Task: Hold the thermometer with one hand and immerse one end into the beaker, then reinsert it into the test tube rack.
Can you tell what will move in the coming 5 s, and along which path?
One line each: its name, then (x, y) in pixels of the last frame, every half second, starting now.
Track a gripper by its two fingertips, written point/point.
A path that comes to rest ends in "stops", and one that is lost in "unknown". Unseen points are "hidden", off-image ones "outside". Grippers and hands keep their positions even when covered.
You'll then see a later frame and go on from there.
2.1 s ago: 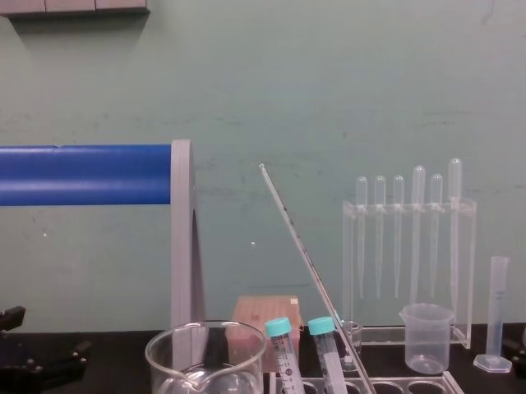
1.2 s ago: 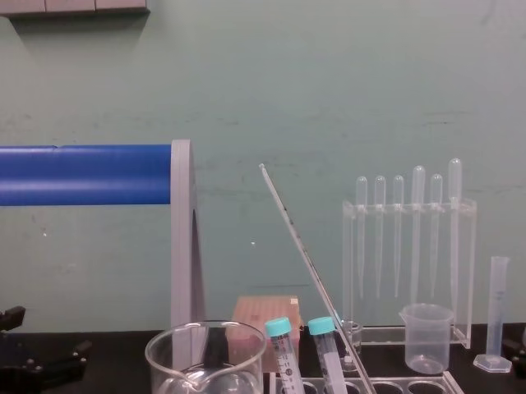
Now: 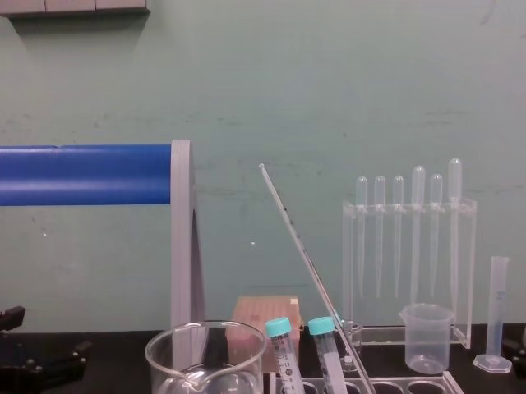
glass thermometer: (334, 316) (334, 316) (334, 316) (334, 316) (334, 316) (334, 316) (334, 316) (334, 315) (333, 313) (341, 250) (329, 129)
right gripper: (505, 346)/(524, 337) (503, 332)/(524, 327) (406, 276)/(441, 264) (302, 254)/(348, 236) (258, 263)/(311, 243) (259, 263)/(312, 245) (272, 259)/(307, 246) (283, 254)/(302, 248) (289, 250)/(299, 247) (305, 175)/(314, 174) (305, 58)/(314, 59)

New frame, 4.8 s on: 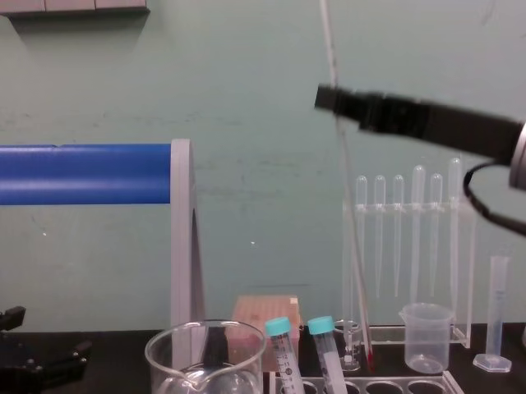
glass thermometer: (348, 176) (301, 57) (199, 105) (198, 203) (197, 258) (198, 281) (200, 285) (201, 286) (201, 286) (200, 284) (200, 282)
right gripper: (319, 97)/(328, 98) (284, 0)/(293, 0) (173, 12)/(182, 15) (171, 126)/(180, 126) (165, 183)/(175, 181) (166, 208)/(176, 205) (167, 213)/(178, 210) (168, 214)/(179, 211) (169, 213)/(180, 210) (168, 210)/(179, 208) (170, 207)/(181, 205)

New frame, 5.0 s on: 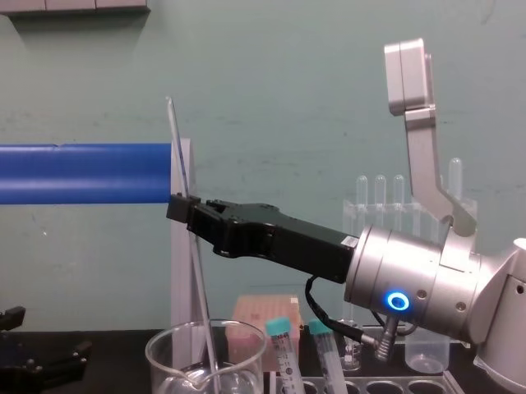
glass thermometer: (200, 282) (200, 285) (201, 284) (200, 285) (200, 286) (200, 286) (200, 288) (201, 209) (285, 194) (369, 179) (390, 197)
right gripper: (170, 207)/(181, 205) (169, 210)/(179, 208) (170, 209)/(181, 208) (170, 211)/(181, 209) (170, 212)/(180, 210) (168, 213)/(179, 210) (168, 215)/(178, 213) (176, 131)/(185, 131) (259, 111)/(269, 112) (342, 92)/(353, 92) (364, 111)/(374, 112)

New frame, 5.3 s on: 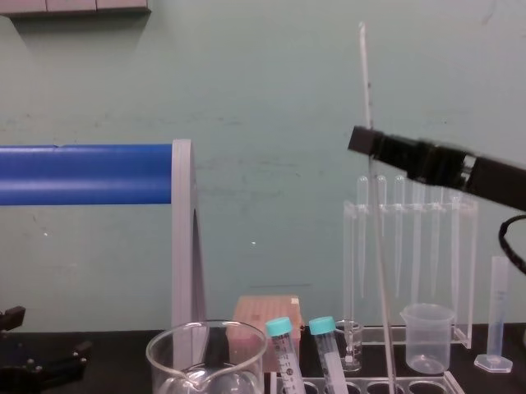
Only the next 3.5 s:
glass thermometer: (377, 222) (363, 277) (362, 298) (351, 308) (334, 316) stops
right gripper: (352, 139)/(362, 140) (331, 202)/(341, 200) (327, 225)/(337, 222) (321, 229)/(335, 225) (322, 220)/(348, 214) (339, 199)/(381, 193) (456, 268)/(509, 263) (481, 328)/(524, 322)

